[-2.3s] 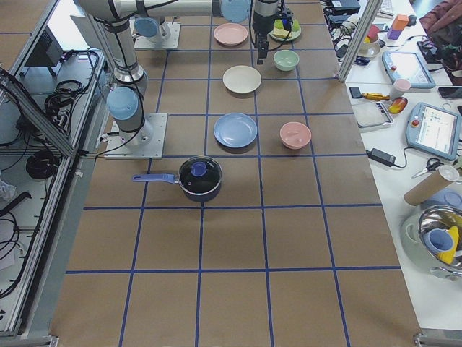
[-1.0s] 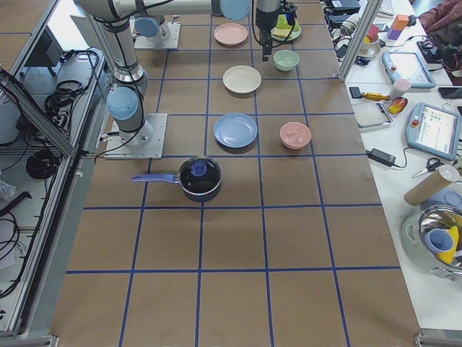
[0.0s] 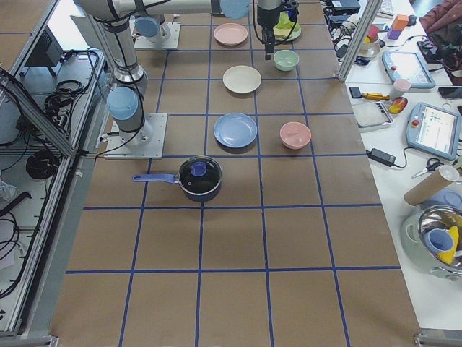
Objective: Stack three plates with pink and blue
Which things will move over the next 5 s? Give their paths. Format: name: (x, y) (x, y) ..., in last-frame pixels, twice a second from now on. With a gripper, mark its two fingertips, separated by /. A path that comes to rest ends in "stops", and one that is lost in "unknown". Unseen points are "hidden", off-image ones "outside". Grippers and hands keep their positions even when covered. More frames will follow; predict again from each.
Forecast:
robot's left gripper: outside outside outside outside outside outside outside (230, 14)/(231, 24) (229, 29)/(229, 39) (226, 36)/(227, 43) (227, 42)/(227, 42)
robot's right gripper: (265, 44)/(268, 59) (266, 43)/(269, 58) (264, 47)/(267, 61) (265, 58)/(269, 73) (260, 83)/(264, 100) (253, 98)/(257, 115) (247, 118)/(251, 134) (242, 128)/(245, 143) (241, 133)/(243, 145) (239, 138)/(241, 148) (238, 140)/(239, 148)

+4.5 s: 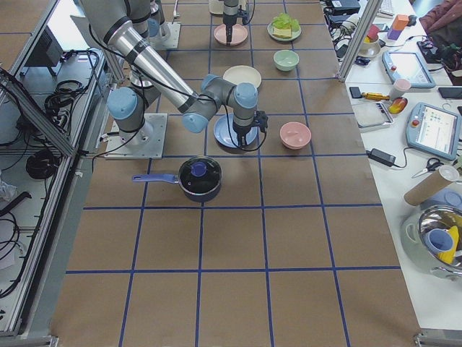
pink plate: (230, 34) (232, 33) (234, 32) (236, 35) (239, 40) (240, 52) (241, 66) (241, 77) stops
blue plate: (235, 130) (235, 130) (235, 130) (235, 130) (235, 130) (237, 130) (240, 130) (242, 129) (245, 125) (248, 121) (252, 113)
robot's left gripper: (226, 36)/(227, 43) (227, 42)/(227, 42) (231, 38)/(232, 38) (238, 37)/(238, 37) (240, 45)/(240, 45) (240, 66)/(240, 67) (238, 80)/(238, 81) (239, 81)/(240, 84) (248, 61)/(251, 71) (254, 25)/(258, 35) outside/(247, 4)
robot's right gripper: (239, 138)/(241, 148) (238, 140)/(239, 148) (238, 142)/(238, 149) (237, 144)/(238, 149) (237, 146)/(238, 149) (240, 147)/(240, 148) (243, 147)/(244, 148) (246, 145)/(246, 146) (248, 143)/(248, 144) (249, 138)/(249, 139) (252, 130)/(252, 131)

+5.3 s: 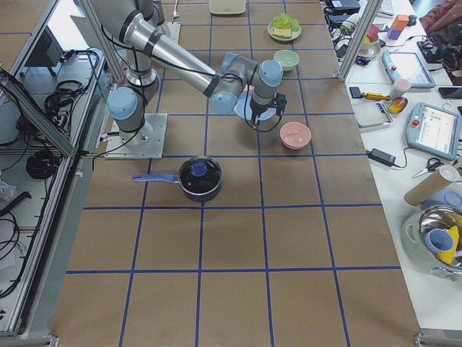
blue plate: (254, 106) (253, 93) (251, 80) (248, 74) (245, 73) (243, 73) (242, 73) stops
robot's right gripper: (253, 121)/(253, 122) (252, 105)/(252, 105) (248, 88)/(248, 89) (244, 83)/(243, 83) (242, 84)/(242, 85) (241, 82)/(241, 82) (240, 81)/(240, 82) (240, 83)/(240, 83) (239, 84)/(239, 85) (239, 84)/(239, 85) (242, 80)/(240, 87)

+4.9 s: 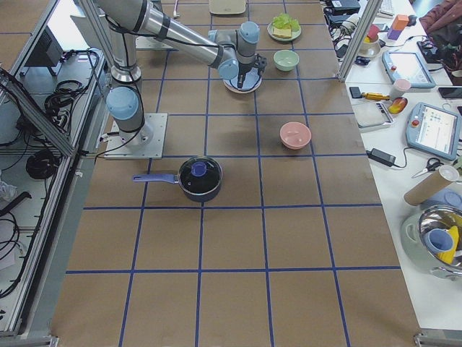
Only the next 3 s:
robot's right gripper: (241, 81)/(240, 86) (249, 72)/(246, 84) (257, 67)/(256, 79) (263, 65)/(264, 77) (260, 64)/(263, 75) (249, 52)/(251, 66) (244, 43)/(244, 59)

